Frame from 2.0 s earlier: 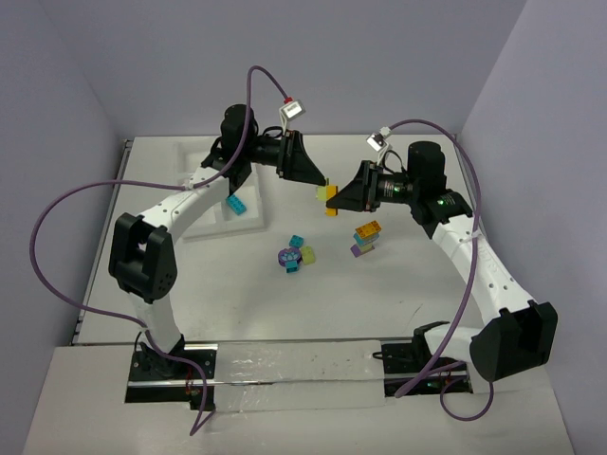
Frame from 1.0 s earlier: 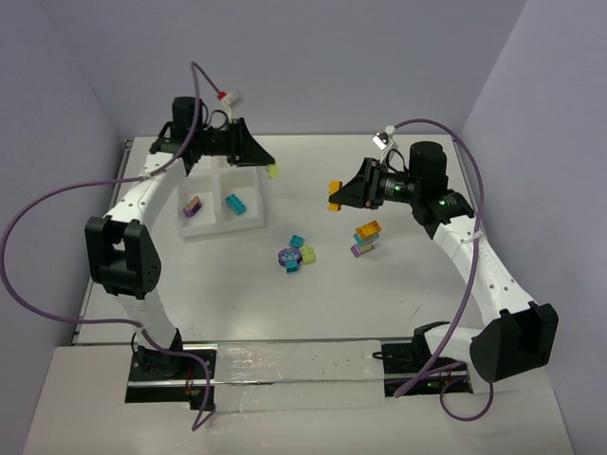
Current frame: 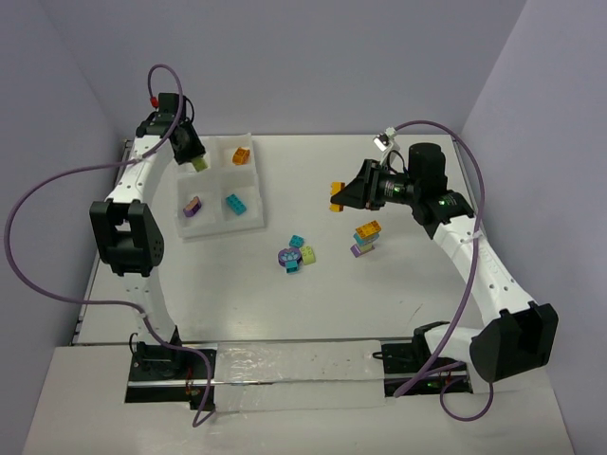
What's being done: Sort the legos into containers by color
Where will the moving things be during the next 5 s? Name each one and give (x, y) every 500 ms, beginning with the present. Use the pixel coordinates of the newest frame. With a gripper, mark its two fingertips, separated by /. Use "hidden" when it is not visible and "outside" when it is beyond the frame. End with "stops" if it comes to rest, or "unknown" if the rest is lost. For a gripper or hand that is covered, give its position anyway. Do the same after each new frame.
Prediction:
long yellow-orange brick: (337, 196) (336, 197) (336, 196) (332, 197) (326, 200) (325, 200) (325, 200) (325, 201) (280, 180) (235, 142) (222, 150)
robot's left gripper: (192, 160)/(201, 155) (186, 149)/(194, 145) (177, 159)/(201, 147) (260, 150)/(282, 143) (316, 169)/(321, 166) (324, 180)/(324, 180) (330, 186)/(328, 186) (331, 191)/(330, 191) (288, 174)/(291, 173) (227, 135)/(236, 131) (215, 145)/(224, 142)
robot's right gripper: (332, 198)/(339, 198) (331, 199)/(338, 199) (331, 198)/(337, 198) (328, 199)/(334, 200) (321, 203)/(326, 202) (321, 202)/(325, 202) (321, 202)/(325, 202) (320, 203)/(326, 203) (324, 201)/(343, 201) (340, 192)/(366, 193) (343, 190)/(370, 192)

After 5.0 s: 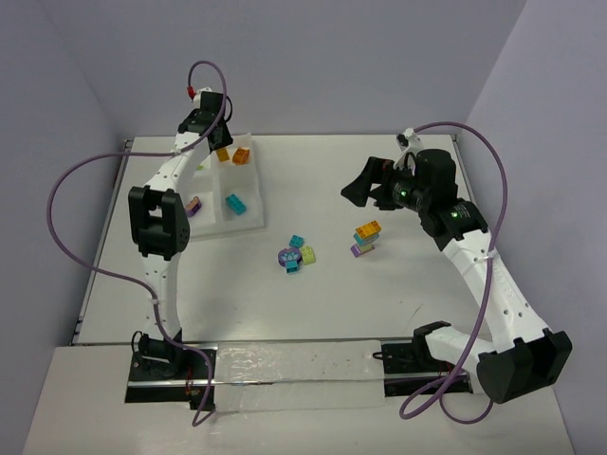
long yellow-orange brick: (221, 151) (228, 162) (230, 162) (230, 162) (230, 162) (230, 162) hidden (230, 162) stops
small teal brick: (297, 242) (297, 242) (297, 242) (296, 242) (295, 242) (285, 227) (251, 193) hidden (246, 190) stops
robot's left gripper: (214, 145)/(223, 142) (208, 146)/(234, 139) (275, 186)/(302, 189) (293, 232)/(317, 238) (288, 239)/(305, 244) (286, 236)/(295, 238) (236, 181)/(245, 179) (230, 183)/(256, 178) (272, 246)/(302, 244) (281, 273)/(301, 270) (279, 269)/(295, 266)
robot's right gripper: (343, 190)/(370, 192) (342, 191)/(369, 193) (345, 195)/(372, 199) (347, 200)/(374, 204) stops

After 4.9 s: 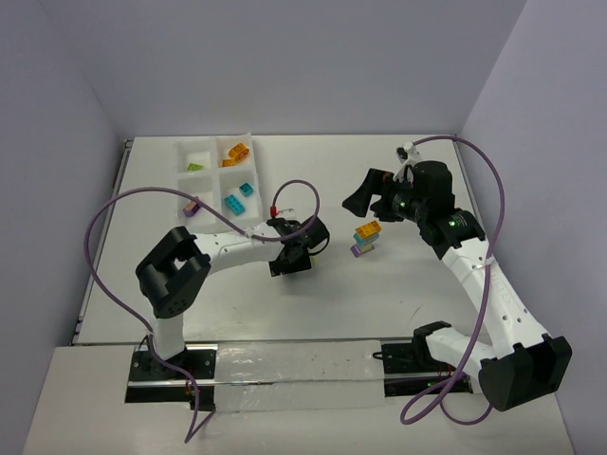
round purple flower brick: hidden hidden hidden (310, 225) (313, 225) (319, 209) (337, 191) (346, 189) (337, 198) (322, 197) (316, 197)
robot's left gripper: (280, 272)/(298, 268) (285, 268)/(294, 266) (288, 248)/(298, 248) (299, 238)/(309, 239) (301, 238)/(311, 239) (300, 237)/(310, 238) (289, 229)/(299, 230) (238, 198)/(247, 194) (228, 192)/(253, 183) (283, 181)/(294, 180) (304, 198)/(305, 194)
robot's right gripper: (344, 202)/(371, 206) (344, 202)/(370, 206) (343, 203)/(369, 208) (325, 208)/(347, 216) (306, 222)/(325, 229) (306, 221)/(314, 225) (336, 186)/(344, 192) (347, 188)/(356, 194) (341, 198)/(350, 202) (325, 200)/(332, 201) (318, 200)/(324, 201)

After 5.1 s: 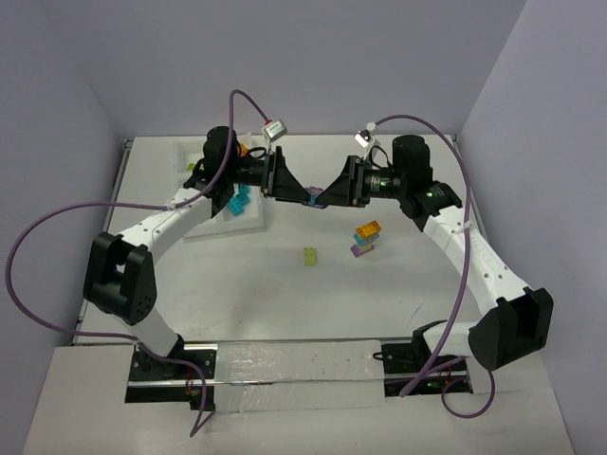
round purple flower brick: (315, 197) (315, 197) (277, 184) (205, 192) (197, 209) (199, 209) (199, 209) (199, 209) (199, 209) hidden (199, 209)
lime green studded brick: (310, 257) (310, 257) (310, 257) (310, 257) (310, 257) (310, 257) hidden hidden (309, 257) (268, 211) (203, 159)
robot's left gripper: (310, 200)/(310, 197) (313, 202)/(312, 201) (291, 195)/(292, 192) (203, 197)/(212, 192) (178, 201)/(203, 188) (263, 219)/(293, 216) (295, 262)/(322, 264) (299, 262)/(313, 262) (302, 255)/(315, 256) (267, 216)/(276, 215) (195, 158)/(204, 153)
robot's right gripper: (316, 200)/(322, 200) (314, 200)/(320, 200) (320, 195)/(342, 197) (334, 193)/(361, 196) (334, 193)/(361, 197) (341, 192)/(369, 199) (351, 191)/(379, 198) (351, 193)/(378, 201) (349, 196)/(377, 203) stops

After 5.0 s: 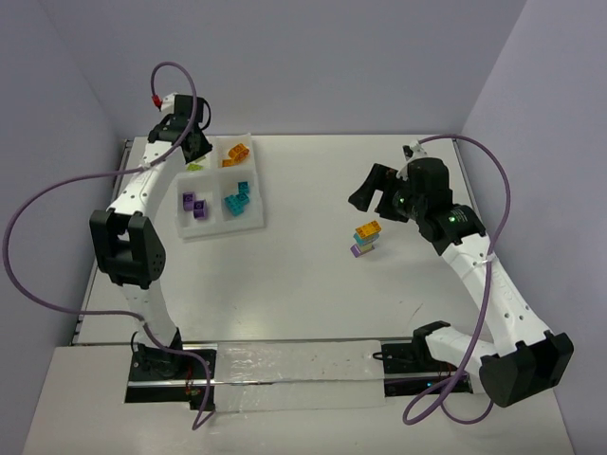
orange, teal and lime brick stack: (367, 234) (367, 234) (367, 234) (367, 234) (367, 234) (367, 234) (367, 234) (366, 233) (348, 214) (342, 198) (337, 182)
purple and lime brick pair: (362, 249) (362, 249) (362, 249) (362, 249) (362, 249) (362, 249) (362, 249) (362, 248) (355, 235) (355, 219) (356, 204)
robot's left gripper: (193, 156)/(201, 151) (183, 160)/(199, 152) (199, 159)/(222, 149) (311, 200)/(336, 208) (357, 208)/(378, 227) (356, 215)/(375, 231) (357, 221)/(374, 236) (361, 233)/(369, 241) (342, 217)/(350, 220) (334, 185)/(336, 182) (335, 181)/(336, 178)
robot's right gripper: (351, 198)/(378, 206) (351, 197)/(379, 205) (352, 195)/(380, 204) (399, 208)/(426, 228) (428, 231)/(451, 258) (427, 231)/(450, 258) (423, 230)/(447, 257) (422, 229)/(446, 255) (399, 216)/(424, 238) (362, 200)/(379, 211) (345, 196)/(358, 201)

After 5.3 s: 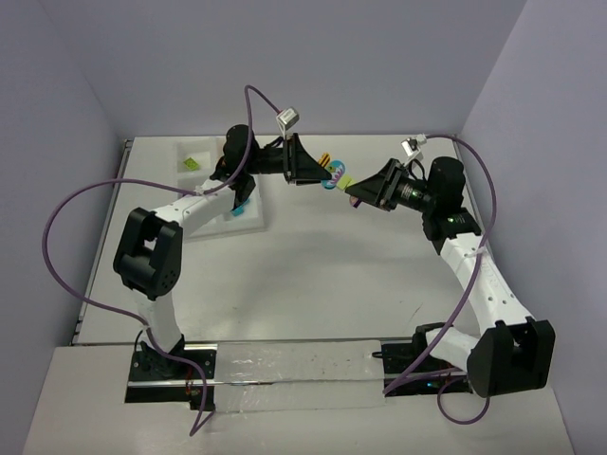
orange, teal and lime brick stack: (333, 172) (323, 193) (314, 215) (301, 223) (298, 228) stops
purple and lime brick pair: (357, 193) (368, 206) (379, 218) (381, 221) (379, 224) (363, 228) (360, 242) (362, 248) (362, 248) (347, 227) (328, 203)
robot's left gripper: (332, 179)/(332, 177) (324, 179)/(327, 176) (309, 215)/(318, 216) (287, 220)/(306, 223) (286, 212)/(312, 218) (274, 182)/(299, 183) (271, 191)/(295, 192) (273, 192)/(296, 193) (275, 193)/(298, 194) (281, 199)/(303, 200) (299, 188)/(310, 188)
robot's right gripper: (346, 190)/(350, 192) (348, 201)/(354, 204) (370, 209)/(380, 214) (374, 215)/(384, 220) (373, 216)/(383, 220) (355, 219)/(365, 223) (352, 247)/(364, 248) (350, 250)/(368, 252) (354, 250)/(368, 251) (353, 245)/(364, 246) (323, 206)/(330, 205)

